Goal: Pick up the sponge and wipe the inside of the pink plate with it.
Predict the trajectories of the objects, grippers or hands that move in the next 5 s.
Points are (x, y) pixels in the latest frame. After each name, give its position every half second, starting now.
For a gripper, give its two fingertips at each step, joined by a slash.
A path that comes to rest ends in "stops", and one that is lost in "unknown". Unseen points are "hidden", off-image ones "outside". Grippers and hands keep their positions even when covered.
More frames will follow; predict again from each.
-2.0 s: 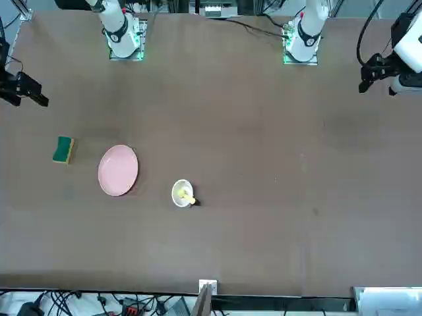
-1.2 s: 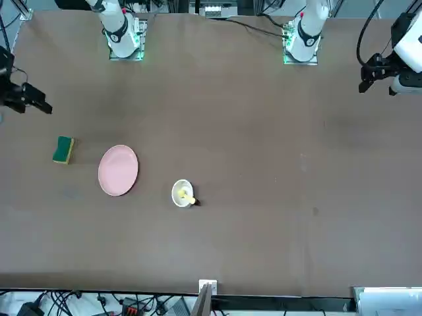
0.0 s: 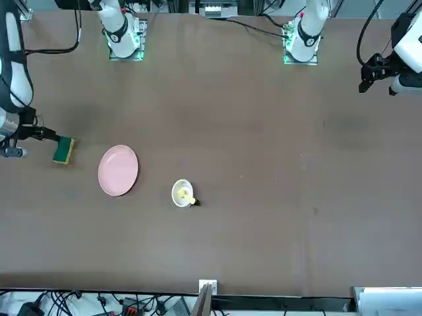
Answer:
green and yellow sponge: (63, 150) (63, 150) (63, 150) (63, 150) (63, 150) (63, 151) (67, 155) (87, 160) (104, 165) (115, 165) (120, 164)
left gripper: (59, 142)/(61, 137) (61, 143)/(62, 138) (68, 147)/(69, 142) (71, 149)/(71, 144) (70, 150)/(70, 145) (68, 151)/(68, 147) (73, 155)/(73, 151) (92, 161)/(93, 157) (109, 166)/(109, 162) (120, 167)/(121, 163) (124, 166)/(125, 162)

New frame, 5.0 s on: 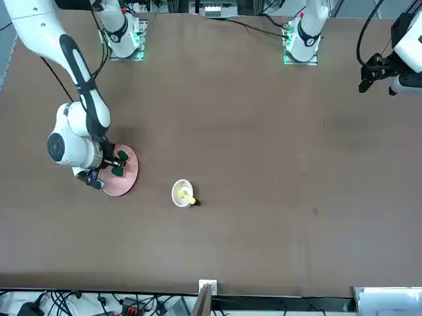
green and yellow sponge: (120, 164) (121, 162) (116, 160) (113, 160) (111, 162) (111, 167) (113, 173) (119, 177) (125, 177) (129, 174) (129, 169)
left gripper: (124, 166)/(125, 162) (124, 165)/(125, 161) (120, 164)/(121, 160) (116, 163)/(118, 159) (114, 165)/(115, 161) (116, 170)/(117, 166) (119, 176)/(120, 172) (124, 180)/(125, 176) (130, 180)/(131, 176) (131, 178)/(133, 174) (132, 175)/(133, 170)

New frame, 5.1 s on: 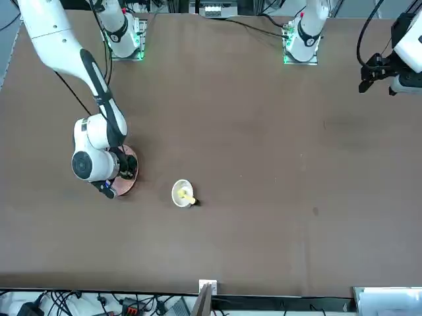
green and yellow sponge: (129, 167) (125, 160) (119, 157) (114, 157) (111, 163) (117, 170) (127, 176) (130, 170) (128, 161) (122, 159) (116, 160)
left gripper: (132, 174)/(133, 169) (127, 168)/(128, 163) (122, 164)/(123, 160) (117, 164)/(119, 159) (114, 170)/(115, 166) (120, 176)/(121, 172) (129, 182)/(131, 177) (131, 177)/(133, 172) (130, 169)/(131, 164) (124, 166)/(125, 161) (119, 167)/(120, 162)

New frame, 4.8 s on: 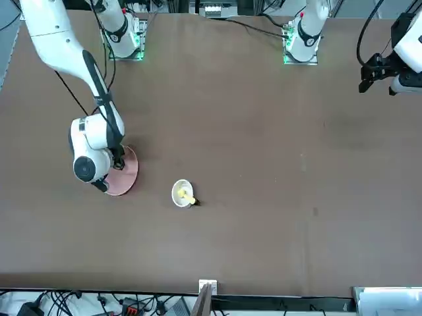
green and yellow sponge: (119, 157) (113, 163) (108, 168) (98, 166) (83, 157) (67, 149) (65, 151) (63, 154) stops
left gripper: (121, 165)/(123, 160) (117, 169)/(118, 165) (112, 174)/(113, 169) (102, 172)/(103, 168) (87, 164)/(87, 159) (71, 155)/(72, 151) (70, 156)/(71, 152) (69, 156)/(70, 152) (67, 159)/(68, 155) (58, 164)/(59, 158) (49, 155)/(49, 149)

